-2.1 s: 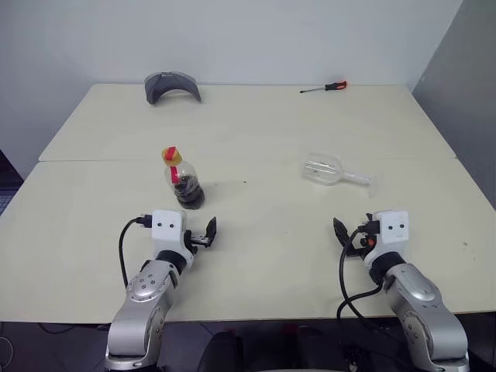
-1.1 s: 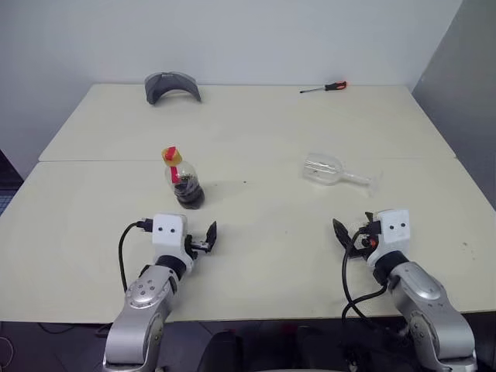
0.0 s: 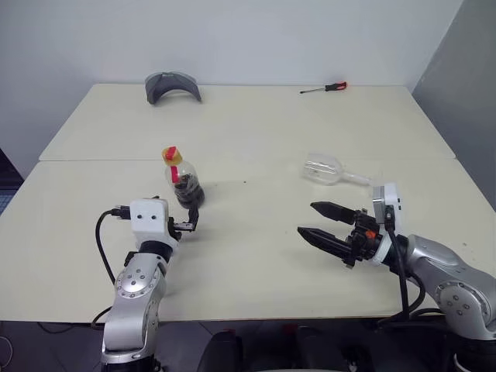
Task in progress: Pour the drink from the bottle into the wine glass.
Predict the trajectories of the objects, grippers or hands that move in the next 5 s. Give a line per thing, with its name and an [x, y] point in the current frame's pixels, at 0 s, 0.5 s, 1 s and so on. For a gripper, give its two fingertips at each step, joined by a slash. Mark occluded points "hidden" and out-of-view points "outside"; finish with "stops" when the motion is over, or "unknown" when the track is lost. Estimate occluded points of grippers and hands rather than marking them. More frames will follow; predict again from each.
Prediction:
plastic bottle with dark drink: [184, 181] [184, 181] [184, 181] [184, 179] [190, 176] [209, 171] [239, 164] [252, 160] [255, 159] [256, 156] [257, 162]
yellow bottle cap with red tape: [171, 156] [171, 156] [171, 156] [173, 153] [181, 149] [203, 142] [238, 133] [252, 129] [254, 127] stops
left gripper: [155, 197]/[195, 199] [163, 184]/[201, 186] [168, 175]/[205, 176] [172, 173]/[203, 173] [181, 170]/[206, 172] [203, 166]/[225, 173] [239, 161]/[256, 171] [254, 158]/[270, 168] [256, 157]/[272, 168] [258, 154]/[274, 164] [261, 160]/[277, 172]
right gripper: [298, 229]/[310, 204] [295, 226]/[310, 204] [294, 223]/[310, 202] [294, 223]/[310, 202] [291, 210]/[309, 189] [279, 176]/[300, 156] [254, 143]/[277, 124] [244, 137]/[266, 119] [242, 132]/[262, 117] [245, 126]/[258, 117] [246, 130]/[259, 118]

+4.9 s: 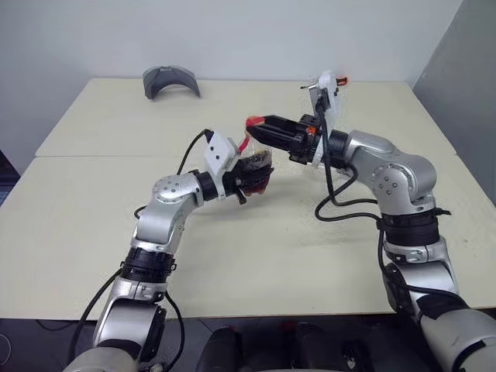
plastic bottle with dark drink: [256, 159] [260, 174] [260, 180] [260, 182] [260, 179] [258, 179] [253, 176] [248, 172] stops
yellow bottle cap with red tape: [255, 125] [255, 129] [255, 138] [256, 140] [255, 139] [254, 141] [250, 140] [246, 136] [247, 132] stops
left gripper: [258, 157]/[274, 168] [275, 172]/[288, 187] [275, 179]/[287, 194] [276, 176]/[291, 189] [272, 169]/[284, 182] [269, 169]/[281, 182] [262, 166]/[275, 178] [256, 162]/[269, 173] stops
right gripper: [246, 129]/[259, 118] [250, 136]/[257, 118] [249, 144]/[257, 126] [249, 146]/[258, 129] [248, 145]/[258, 129] [247, 151]/[256, 130] [245, 154]/[255, 128] [238, 143]/[254, 121] [228, 137]/[246, 116] [228, 133]/[241, 118] [231, 133]/[238, 122]

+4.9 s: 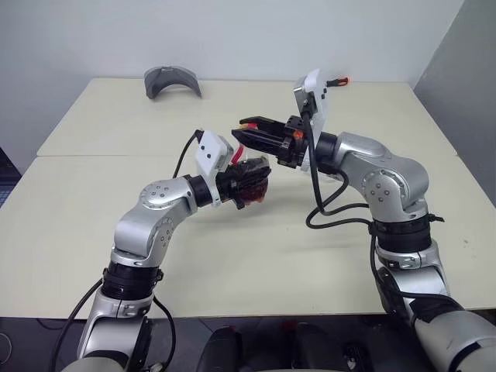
plastic bottle with dark drink: [250, 167] [252, 178] [254, 188] [253, 185] [251, 179] [248, 173] stops
yellow bottle cap with red tape: [248, 131] [249, 140] [251, 149] [248, 147] [246, 142] [243, 137] [241, 135] [241, 134] [244, 132] stops
left gripper: [257, 158]/[271, 169] [262, 169]/[275, 181] [268, 179]/[280, 194] [265, 176]/[277, 190] [262, 170]/[274, 184] [259, 165]/[271, 178] [257, 162]/[269, 175] [257, 161]/[269, 174] [259, 161]/[271, 174] stops
right gripper: [231, 131]/[239, 121] [229, 143]/[233, 126] [227, 154]/[227, 131] [228, 152]/[234, 120] [227, 145]/[238, 113] [226, 139]/[242, 107] [239, 138]/[256, 105] [256, 147]/[270, 116] [232, 143]/[247, 112] [238, 140]/[255, 111] [254, 139]/[272, 112]

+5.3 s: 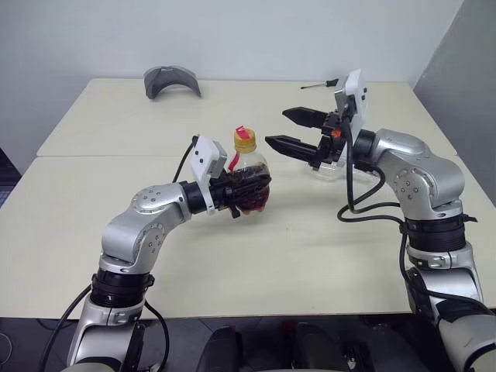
yellow bottle cap with red tape: [245, 137] [245, 137] [245, 136] [244, 135] [244, 133] [245, 132] [245, 131] [245, 134] [245, 135] [247, 135] [251, 128]
right gripper: [264, 138]/[282, 112] [244, 140]/[261, 112] [241, 137]/[258, 109] [253, 133]/[271, 107] [263, 131]/[281, 107] [254, 139]/[269, 114] [239, 142]/[253, 117] [232, 141]/[246, 116] [234, 137]/[243, 120] [238, 135]/[242, 122] [245, 131]/[246, 115]

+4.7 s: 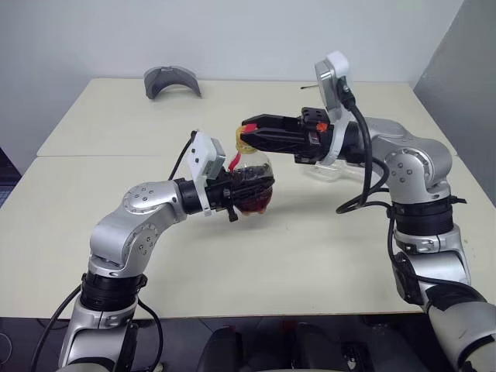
plastic bottle with dark drink: [251, 174] [251, 185] [249, 190] [248, 188] [254, 185] [258, 186] [242, 177] [225, 168] [197, 160] [165, 157] [152, 159]
yellow bottle cap with red tape: [247, 136] [254, 123] [281, 129] [326, 158] [354, 205] [354, 211] hidden hidden hidden hidden hidden
left gripper: [263, 167]/[275, 180] [263, 177]/[275, 190] [261, 181]/[272, 195] [261, 179]/[272, 193] [266, 175]/[278, 189] [270, 176]/[281, 190] [248, 168]/[262, 179] [226, 160]/[243, 169] [192, 153]/[212, 158] [156, 151]/[178, 152] [135, 151]/[171, 151]
right gripper: [240, 136]/[242, 122] [248, 127]/[248, 110] [275, 133]/[277, 117] [317, 159]/[326, 151] [347, 206]/[354, 200] [347, 212]/[359, 205] [320, 206]/[336, 190] [294, 200]/[314, 174] [268, 195]/[287, 165] [252, 189]/[270, 160] [246, 184]/[265, 156]

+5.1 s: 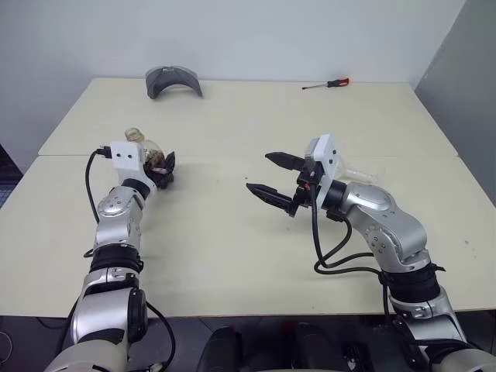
clear wine glass: [339, 170] [339, 170] [339, 170] [339, 170] [339, 170] [339, 169] [339, 167] [339, 165] [291, 135] [238, 133] [243, 149]
left gripper: [133, 151]/[174, 151] [126, 162]/[168, 162] [129, 183]/[174, 184] [222, 201]/[250, 221] [255, 200]/[276, 227] [259, 198]/[279, 226] [260, 201]/[280, 228] [261, 203]/[280, 230] [253, 216]/[273, 241] [195, 234]/[226, 243] [186, 232]/[220, 238]
right gripper: [246, 184]/[265, 155] [247, 181]/[267, 153] [251, 185]/[270, 158] [305, 195]/[328, 168] [338, 194]/[359, 160] [344, 187]/[360, 157] [345, 179]/[356, 160] [347, 171]/[352, 162] [297, 151]/[301, 146] [242, 153]/[251, 149] [242, 167]/[252, 164]

